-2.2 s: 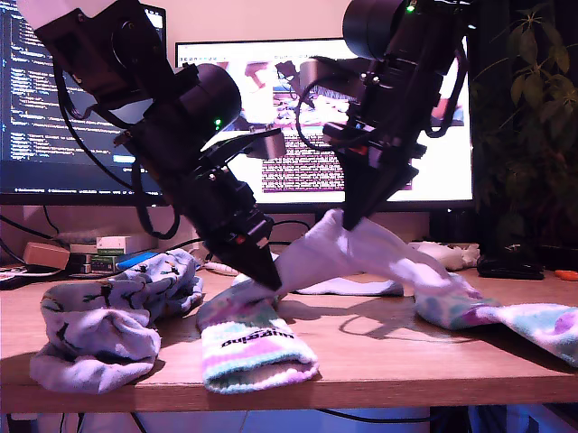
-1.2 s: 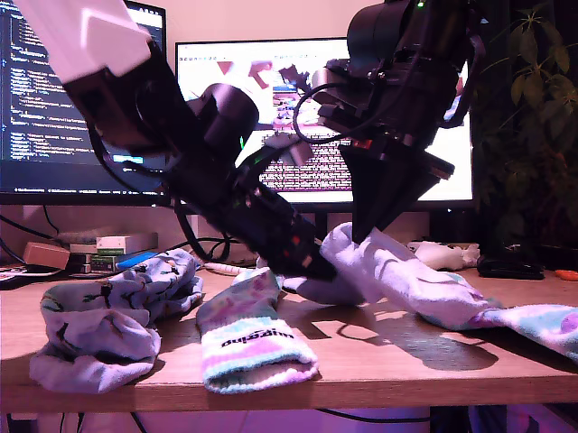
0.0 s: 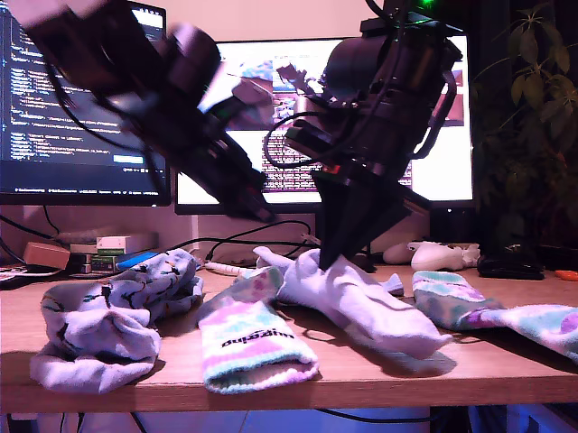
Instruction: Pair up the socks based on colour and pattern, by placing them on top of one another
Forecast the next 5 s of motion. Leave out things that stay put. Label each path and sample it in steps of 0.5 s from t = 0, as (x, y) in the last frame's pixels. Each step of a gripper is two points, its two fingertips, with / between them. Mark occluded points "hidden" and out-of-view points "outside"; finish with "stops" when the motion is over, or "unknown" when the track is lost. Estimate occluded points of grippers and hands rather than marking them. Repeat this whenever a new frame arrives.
plain white sock: (359, 306) (352, 329) stops
tie-dye sock with lettering: (253, 334) (253, 334) (253, 334) (253, 334) (254, 335) (243, 316) (235, 294) (254, 174) (268, 139) (299, 129) (332, 121)
left gripper: (269, 223)/(275, 218) (242, 214)/(247, 210) (221, 231)/(238, 227) (228, 262)/(250, 259) (248, 294)/(261, 291) (261, 266)/(269, 263) (270, 226)/(275, 222) (269, 76)/(275, 73) (279, 32)/(284, 29) (292, 19)/(298, 17) (306, 9)/(311, 6)
right gripper: (319, 267)/(325, 270) (299, 263)/(327, 273) (293, 262)/(323, 272) (295, 263)/(327, 274) (296, 263)/(329, 275) (296, 246)/(328, 257) (296, 180)/(326, 192) (297, 143)/(324, 162) (274, 113)/(306, 136) (299, 125)/(323, 139) (331, 141)/(343, 145)

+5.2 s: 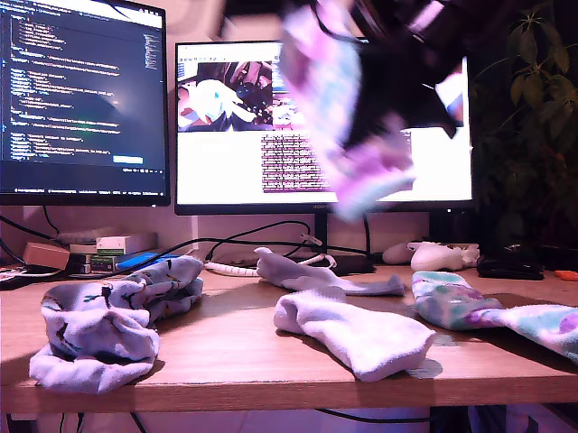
tie-dye sock with lettering: (345, 117) (429, 148) (497, 187) (504, 214) (505, 254) (502, 256) (502, 268) (503, 286) (504, 284) (504, 296) (499, 294)
left gripper: (312, 5)/(317, 2) (382, 51)/(387, 47) (443, 78)/(448, 73) (448, 123)/(452, 118) (441, 172)/(446, 167) (441, 183)/(446, 178) (438, 197)/(443, 192) (433, 214)/(439, 209) (438, 213)/(443, 209) (439, 243)/(444, 238) (428, 246)/(433, 242)
right gripper: (343, 148)/(351, 148) (426, 188)/(434, 190) (499, 229)/(506, 231) (512, 251)/(518, 252) (497, 275)/(503, 277) (487, 269)/(494, 271) (495, 286)/(501, 288) (506, 310)/(512, 312) (511, 316)/(518, 318) (517, 319)/(524, 321) (503, 309)/(515, 312)

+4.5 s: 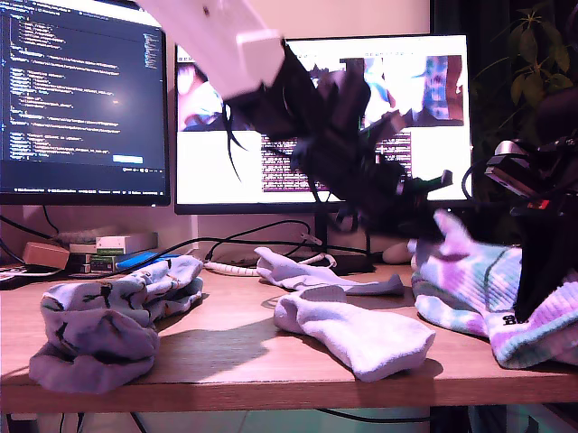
left gripper: (439, 243)/(444, 238) (428, 246)/(433, 242) (433, 246)/(439, 241) (454, 245)/(478, 236) (384, 239)/(401, 231) (314, 232)/(325, 227) (268, 229)/(284, 223) (252, 230)/(278, 221) (234, 247)/(274, 232) (247, 266)/(281, 252) (264, 264)/(278, 257)
right gripper: (517, 319)/(524, 321) (503, 309)/(515, 312) (517, 282)/(545, 283) (511, 256)/(542, 266) (503, 245)/(535, 257) (495, 234)/(528, 247) (483, 225)/(516, 241) (469, 220)/(501, 239) (457, 217)/(489, 236) (452, 215)/(485, 234) (452, 215)/(485, 234)

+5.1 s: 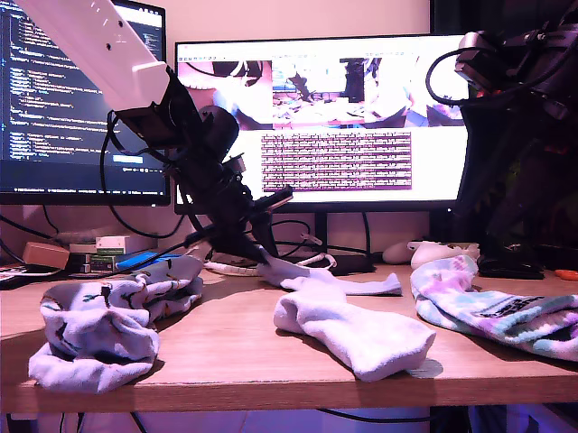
plain white sock: (322, 278) (323, 264) (302, 229) (291, 202) (283, 182) (297, 210) (301, 202) (302, 208) (305, 238) (310, 245) (324, 258)
left gripper: (267, 263)/(277, 258) (278, 235)/(283, 231) (275, 168)/(280, 164) (277, 138)/(282, 135) (282, 115)/(286, 111) (295, 131)/(300, 127) (301, 128)/(306, 123) (307, 144)/(313, 140) (321, 190)/(328, 186) (331, 193)/(338, 189) (334, 196)/(347, 189)
right gripper: (452, 215)/(485, 234) (437, 209)/(467, 228) (391, 194)/(418, 212) (392, 194)/(419, 212) (392, 195)/(419, 213) (395, 197)/(423, 215) (397, 199)/(425, 216) (398, 200)/(426, 217) (399, 200)/(427, 217) stops

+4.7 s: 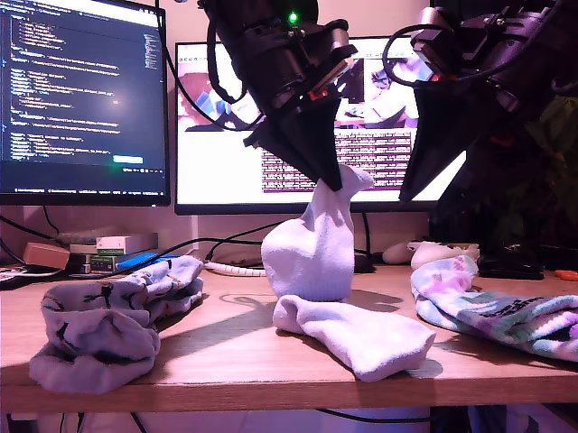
plain white sock: (314, 244) (331, 268) (340, 283) (340, 283) (340, 283) (340, 283) (340, 283) (340, 283) (341, 283) (344, 282) (345, 280)
left gripper: (335, 191)/(341, 188) (334, 199)/(350, 190) (296, 203)/(307, 197) (308, 199)/(315, 195) (313, 176)/(320, 172) (288, 193)/(294, 188) (269, 223)/(285, 212) (273, 257)/(292, 243) (279, 283)/(298, 267) (298, 276)/(308, 267) (309, 269)/(316, 264)
right gripper: (402, 201)/(430, 219) (403, 202)/(431, 220) (403, 202)/(431, 219) (425, 148)/(454, 166) outside outside outside outside outside (471, 131)/(479, 135) (414, 158)/(420, 162)

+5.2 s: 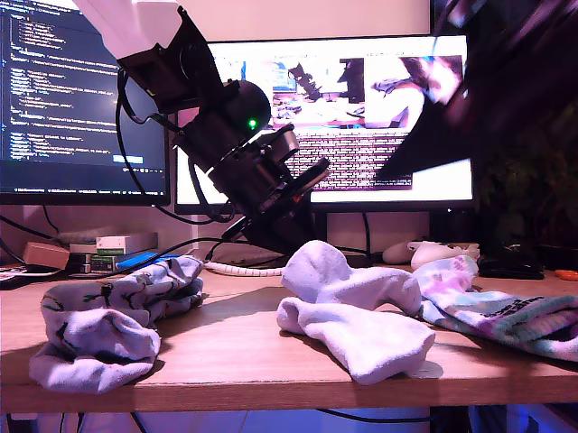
plain white sock: (357, 336) (357, 336) (357, 336) (359, 336) (361, 337) (361, 339) (361, 339) (360, 340) (350, 342) (311, 346) (296, 345)
plain white sock: (345, 280) (345, 280) (344, 280) (352, 286) (349, 274) (366, 288) (377, 292) (381, 293) (381, 297) (360, 306) (347, 305)
left gripper: (311, 266)/(318, 262) (309, 266)/(316, 262) (304, 262)/(312, 258) (311, 260)/(317, 256) (319, 260)/(325, 255) (324, 260)/(331, 255) (329, 259)/(335, 254) (331, 257)/(338, 252) (335, 253)/(341, 247) (332, 242)/(338, 237) (310, 243)/(315, 238)
right gripper: (376, 176)/(381, 180) (320, 208)/(325, 211) (323, 250)/(330, 253) (346, 293)/(353, 297) (332, 243)/(341, 245) (341, 250)/(358, 252) (373, 233)/(385, 235) (401, 267)/(411, 268) (409, 306)/(418, 308) (381, 305)/(390, 307) (325, 263)/(332, 266)

